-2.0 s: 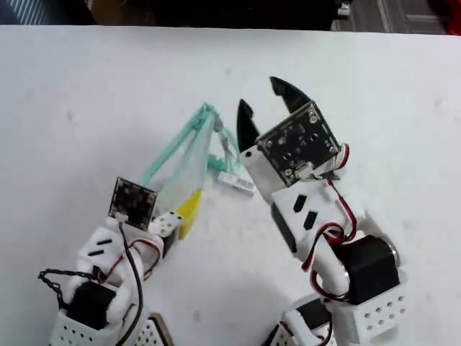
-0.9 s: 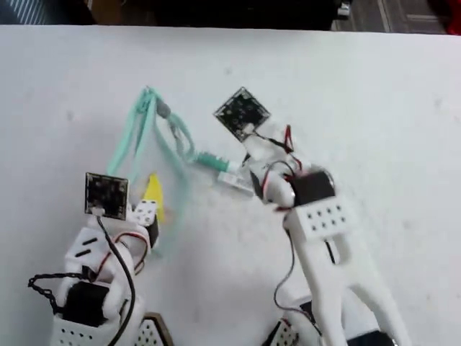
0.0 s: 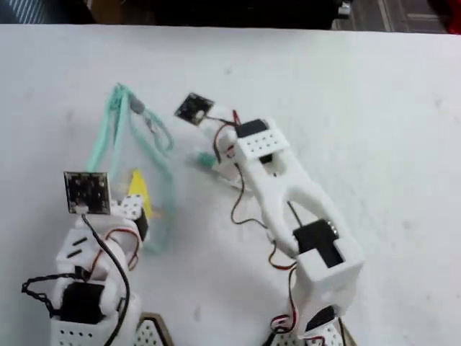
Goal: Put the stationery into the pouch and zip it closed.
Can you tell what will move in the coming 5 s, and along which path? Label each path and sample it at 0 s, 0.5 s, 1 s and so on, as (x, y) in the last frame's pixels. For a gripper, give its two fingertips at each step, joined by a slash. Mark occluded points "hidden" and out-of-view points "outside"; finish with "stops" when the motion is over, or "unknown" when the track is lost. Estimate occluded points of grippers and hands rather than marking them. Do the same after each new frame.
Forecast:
translucent teal zipper pouch: (133, 169) (133, 169) (133, 169) (135, 169) (147, 168) (160, 168) (167, 167) (167, 167) (166, 167) (171, 169) (175, 169)
green and white glue stick: (218, 163) (218, 163) (218, 163) (216, 161) (209, 153) (201, 144) (160, 138) (147, 122) (150, 116) (163, 129) hidden
left gripper: (136, 169)/(131, 169) (136, 169)/(131, 169) (136, 169)/(131, 169) (141, 171)/(135, 171) (162, 180)/(157, 179) (184, 189)/(179, 186) (197, 195)/(192, 191) stops
right gripper: (220, 164)/(242, 149) (210, 170)/(230, 153) (209, 171)/(225, 155) (209, 167)/(218, 153) (195, 158)/(208, 139) (181, 148)/(198, 125) (138, 141)/(158, 116) (129, 121)/(148, 103) (134, 114)/(153, 99) (148, 129)/(166, 113) (175, 128)/(196, 112)

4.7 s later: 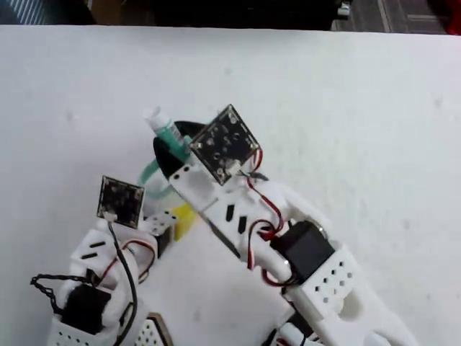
translucent teal zipper pouch: (174, 170) (175, 168) (176, 166) (158, 168) (140, 169) (133, 170) (133, 170) (132, 170) (130, 168) (130, 168) (150, 168)
left gripper: (201, 197)/(196, 194) (200, 193)/(195, 190) (200, 188)/(194, 185) (173, 182)/(168, 180) (147, 176)/(142, 176) (136, 173)/(131, 174) (136, 173)/(131, 174) (136, 173)/(131, 173) (135, 171)/(130, 172) (135, 171)/(130, 172) (156, 172)/(151, 172)
right gripper: (156, 137)/(174, 121) (188, 121)/(210, 106) (220, 106)/(246, 92) (230, 127)/(256, 113) (239, 147)/(265, 135) (239, 171)/(262, 157) (236, 179)/(258, 164) (232, 184)/(254, 168) (229, 191)/(248, 173) (230, 192)/(242, 176) (238, 188)/(247, 174)

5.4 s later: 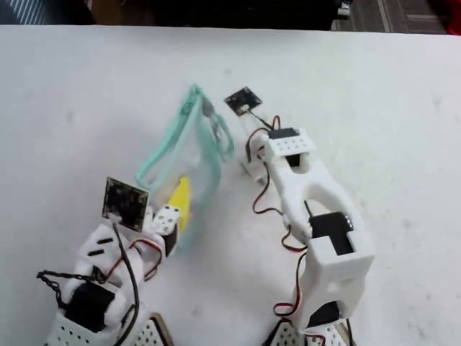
translucent teal zipper pouch: (181, 167) (192, 174) (202, 181) (209, 186) (209, 187) (200, 179) (201, 182) (200, 182) (198, 182) stops
white eraser: (265, 174) (273, 173) (280, 172) (285, 172) (285, 172) hidden (305, 106) (230, 130) (213, 139) (195, 148) (184, 154)
left gripper: (187, 175)/(181, 173) (199, 188)/(195, 185) (211, 201)/(208, 197) (220, 209)/(216, 205) (222, 211)/(218, 207) (218, 204)/(213, 200) stops
right gripper: (257, 180)/(269, 169) (265, 178)/(277, 168) (273, 176)/(286, 167) (277, 174)/(291, 167) (277, 174)/(291, 167) (278, 150)/(292, 143) (291, 98)/(310, 92) (212, 121)/(237, 107) (196, 132)/(217, 118) (179, 144)/(198, 130) (179, 148)/(199, 130)

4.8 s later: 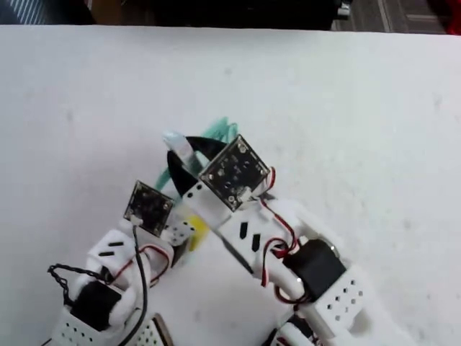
translucent teal zipper pouch: (195, 182) (197, 181) (198, 180) (195, 176) (195, 174) (197, 174) (196, 169) (194, 166) (196, 171) (191, 164) (189, 156)
left gripper: (217, 203)/(212, 200) (217, 203)/(212, 199) (217, 202)/(212, 198) (201, 192)/(197, 189) (199, 193)/(195, 190) (200, 196)/(196, 193) (199, 195)/(194, 191) (197, 193)/(193, 190) (200, 198)/(195, 194) (206, 199)/(199, 193) (206, 196)/(186, 186)
right gripper: (169, 151)/(186, 136) (193, 144)/(220, 121) (216, 137)/(254, 107) (219, 124)/(269, 107) (212, 138)/(259, 120) (202, 159)/(243, 138) (190, 168)/(225, 145) (181, 167)/(210, 146) (183, 173)/(200, 160) (182, 157)/(190, 151) (185, 135)/(193, 129)

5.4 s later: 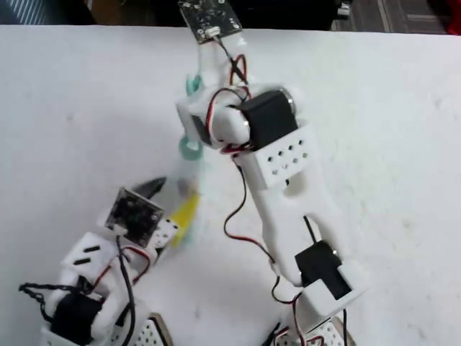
translucent teal zipper pouch: (192, 151) (220, 150) (238, 163) (257, 190) (264, 202) (271, 213) (254, 209) (243, 196) (232, 184) (234, 177) (253, 180)
left gripper: (199, 190)/(166, 177) (166, 162)/(121, 157) (184, 174)/(141, 160) (204, 213)/(171, 181) (215, 212)/(182, 185) (224, 184)/(192, 165) (249, 226)/(223, 202) (232, 257)/(202, 218) (225, 242)/(189, 210) (211, 221)/(174, 192) (180, 208)/(133, 184)
right gripper: (192, 118)/(200, 112) (220, 113)/(226, 106) (226, 156)/(229, 147) (258, 191)/(259, 181) (280, 207)/(281, 198) (281, 224)/(280, 214) (264, 226)/(261, 216) (250, 208)/(250, 197) (241, 196)/(246, 187) (240, 187)/(245, 179) (250, 175)/(255, 167)

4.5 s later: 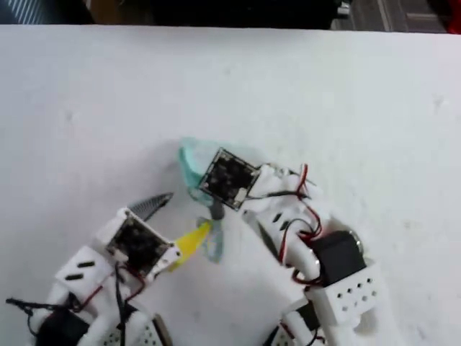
translucent teal zipper pouch: (234, 177) (253, 180) (256, 189) (249, 205) (236, 210) (237, 230) (238, 233) (234, 213) (234, 162) (231, 150) (230, 147)
left gripper: (211, 221)/(174, 192) (180, 208)/(133, 184) (166, 185)/(118, 168) (197, 185)/(156, 161) (210, 207)/(167, 177) (224, 241)/(191, 195) (227, 250)/(204, 208) (216, 219)/(208, 210) (210, 187)/(200, 183) (203, 179)/(194, 174) (202, 178)/(193, 172)
right gripper: (240, 187)/(245, 179) (250, 175)/(255, 167) (252, 182)/(257, 174) (243, 200)/(248, 191) (233, 209)/(238, 200) (244, 227)/(245, 216) (240, 219)/(242, 209) (234, 204)/(239, 187) (223, 177)/(248, 129) (239, 179)/(275, 141) (231, 180)/(267, 145)

